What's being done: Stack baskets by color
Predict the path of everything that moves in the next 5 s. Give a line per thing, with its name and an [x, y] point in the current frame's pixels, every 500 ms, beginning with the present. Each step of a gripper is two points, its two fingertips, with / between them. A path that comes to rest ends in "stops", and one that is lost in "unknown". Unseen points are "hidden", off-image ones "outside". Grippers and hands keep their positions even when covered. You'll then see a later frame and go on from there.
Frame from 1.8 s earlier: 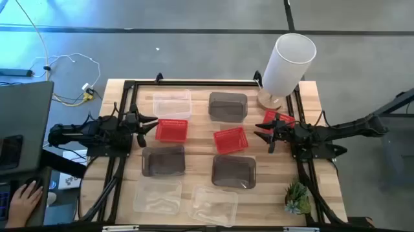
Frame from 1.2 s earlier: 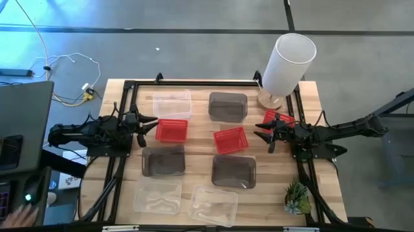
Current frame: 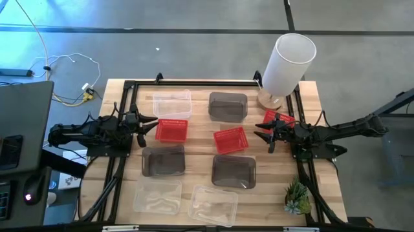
robot's right gripper: [253, 131]/[255, 125] [254, 131]/[255, 125] [253, 131]/[255, 125] [253, 131]/[255, 125] [253, 131]/[255, 125] [254, 131]/[255, 125] [254, 131]/[255, 126] [255, 127]/[255, 123] [259, 123]/[259, 119] [251, 125]/[252, 120] [237, 143]/[237, 137]

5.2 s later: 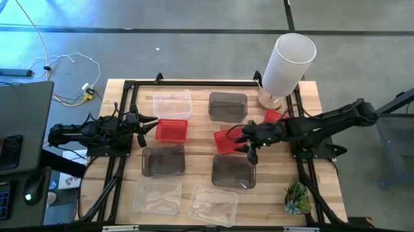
dark gray plastic basket: [234, 171] [234, 171] [234, 172] [233, 173] [232, 174] [228, 173] [224, 156] [225, 128] [228, 112] [230, 99] [230, 101]
robot's right gripper: [234, 150]/[235, 143] [234, 155]/[235, 149] [235, 159]/[236, 153] [235, 161]/[237, 155] [236, 162]/[237, 160] [233, 160]/[233, 160] [228, 141]/[228, 141] [227, 112]/[227, 112] [233, 93]/[233, 93] [233, 87]/[233, 87] [233, 89]/[233, 89]

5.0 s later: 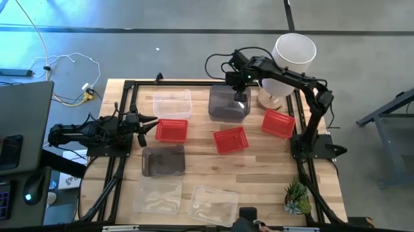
robot's left gripper: [158, 118]/[159, 122] [158, 118]/[159, 122] [158, 118]/[159, 122] [158, 118]/[159, 122] [158, 118]/[159, 122] [158, 118]/[159, 122] [158, 118]/[159, 122] [158, 120]/[159, 123] [157, 115]/[158, 119] [163, 123]/[163, 127] [161, 151]/[161, 154]
robot's right gripper: [233, 89]/[233, 89] [232, 92]/[232, 92] [233, 93]/[233, 90] [234, 90]/[234, 89] [236, 92]/[236, 92] [236, 94]/[237, 93] [238, 95]/[239, 91] [232, 101]/[234, 97] [227, 114]/[228, 109] [225, 121]/[226, 117] [225, 122]/[226, 117]

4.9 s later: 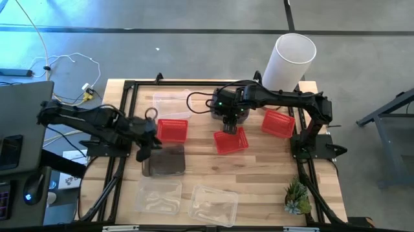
clear plastic basket: [158, 197] [158, 197] [158, 197] [158, 197] [158, 197] [158, 197] [160, 198] [162, 189] [166, 160] [169, 126] [169, 102]
robot's left gripper: [162, 145]/[162, 149] [156, 168]/[155, 171] [152, 182]/[151, 186] [154, 182]/[154, 185] [156, 179]/[156, 183] [157, 179]/[156, 182] [155, 183]/[155, 183] [157, 177]/[157, 177] [161, 142]/[161, 142] [161, 110]/[161, 110] [159, 83]/[159, 83]

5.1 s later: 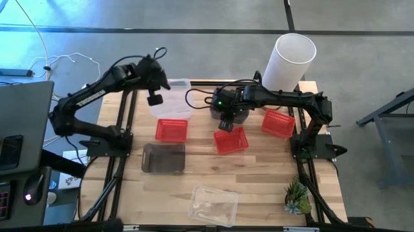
red mesh basket: [231, 140] [231, 140] [231, 140] [231, 140] [231, 140] [231, 140] [231, 140] [231, 140] [231, 140] [233, 139] [241, 134]
robot's left gripper: [161, 83]/[161, 83] [162, 84]/[162, 84] [164, 87]/[164, 87] [165, 85]/[165, 85] [166, 88]/[166, 88] [165, 89]/[165, 90] [165, 85]/[166, 88] [169, 84]/[171, 88] [172, 96]/[173, 100] [174, 105]/[174, 109] [174, 105]/[175, 109]
robot's right gripper: [223, 117]/[224, 113] [226, 124]/[227, 119] [226, 128]/[227, 123] [226, 128]/[227, 123] [226, 128]/[227, 123] [226, 128]/[227, 123] [230, 130]/[231, 125] [239, 143]/[239, 138] [237, 153]/[237, 148] [239, 153]/[239, 149] [239, 151]/[239, 151]

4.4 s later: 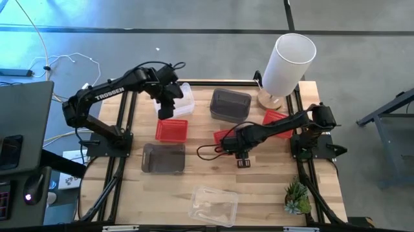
red mesh basket: [231, 140] [239, 135] [248, 130] [257, 124] [273, 123] [278, 122] [278, 121] [277, 123] [278, 126] stops
robot's left gripper: [174, 104]/[174, 108] [174, 105]/[175, 109] [174, 105]/[175, 109] [174, 105]/[175, 109] [174, 105]/[175, 109] [174, 105]/[175, 109] [175, 105]/[175, 109] [175, 105]/[175, 109] [175, 105]/[175, 109] [175, 107]/[175, 111] [177, 115]/[177, 119]
robot's right gripper: [238, 154]/[238, 149] [239, 151]/[239, 151] [244, 150]/[244, 150] [261, 136]/[261, 136] [276, 135]/[276, 135] [283, 134]/[283, 134] [283, 132]/[283, 132] [281, 133]/[281, 133] [280, 136]/[282, 132] [269, 136]/[272, 132] [244, 154]/[245, 148]

